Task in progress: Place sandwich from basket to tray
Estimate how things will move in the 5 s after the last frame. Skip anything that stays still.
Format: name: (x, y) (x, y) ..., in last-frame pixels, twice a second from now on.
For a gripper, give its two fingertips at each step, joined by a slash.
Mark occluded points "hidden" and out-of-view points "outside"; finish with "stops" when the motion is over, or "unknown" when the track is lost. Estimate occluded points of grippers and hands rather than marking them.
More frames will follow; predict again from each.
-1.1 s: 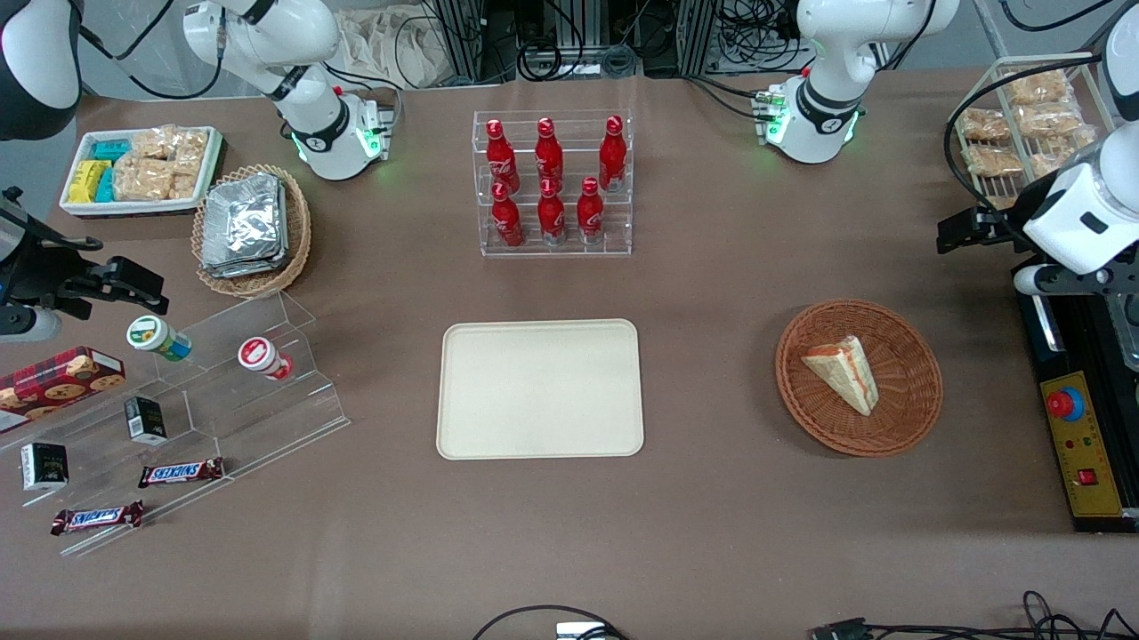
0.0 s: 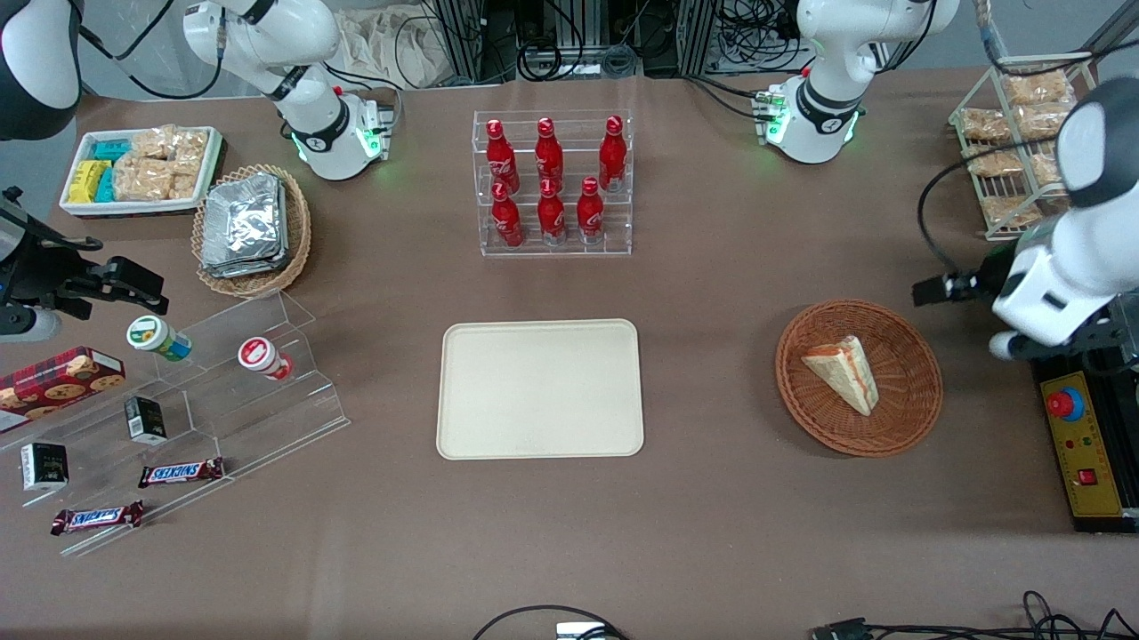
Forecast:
triangular sandwich: (845, 372) (845, 372) (845, 372) (845, 371) (821, 366) (719, 358) hidden (614, 395) (610, 396) stops
gripper: (917, 299)/(977, 289) (860, 363)/(907, 342) (832, 380)/(873, 358) (827, 383)/(858, 365) (825, 378)/(841, 371) (707, 366)/(720, 366) (631, 394)/(642, 397) (608, 402)/(618, 404) (596, 397)/(616, 399) (614, 413)/(664, 418) (881, 338)/(948, 342)

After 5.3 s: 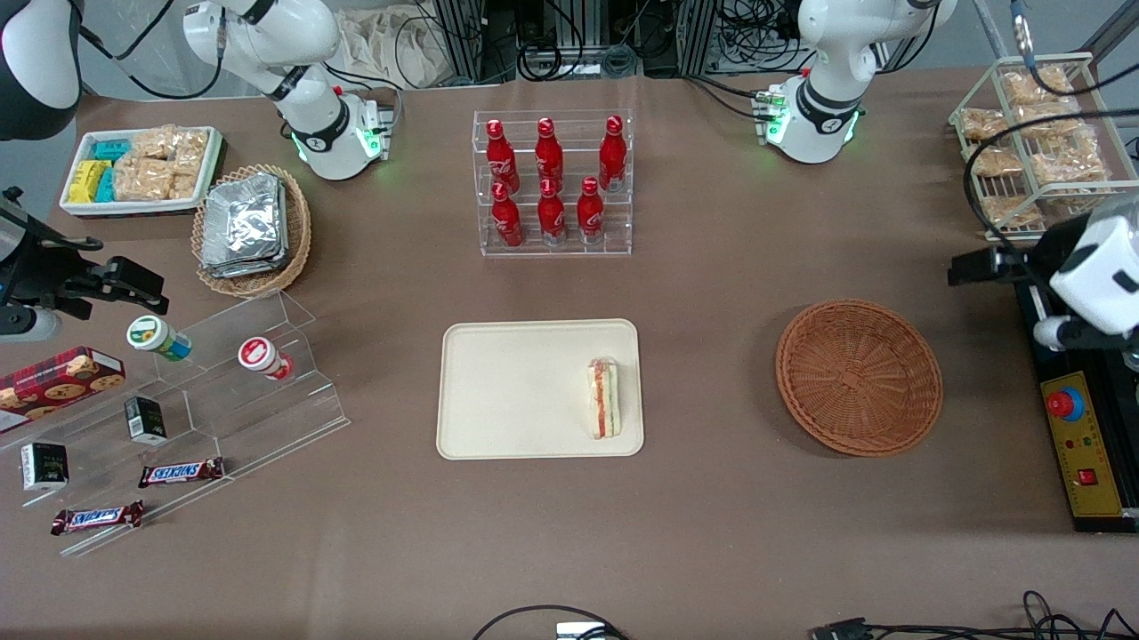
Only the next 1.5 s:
gripper: (952, 278)/(1025, 277) (919, 258)/(988, 258) (924, 253)/(995, 252) (931, 253)/(1001, 251)

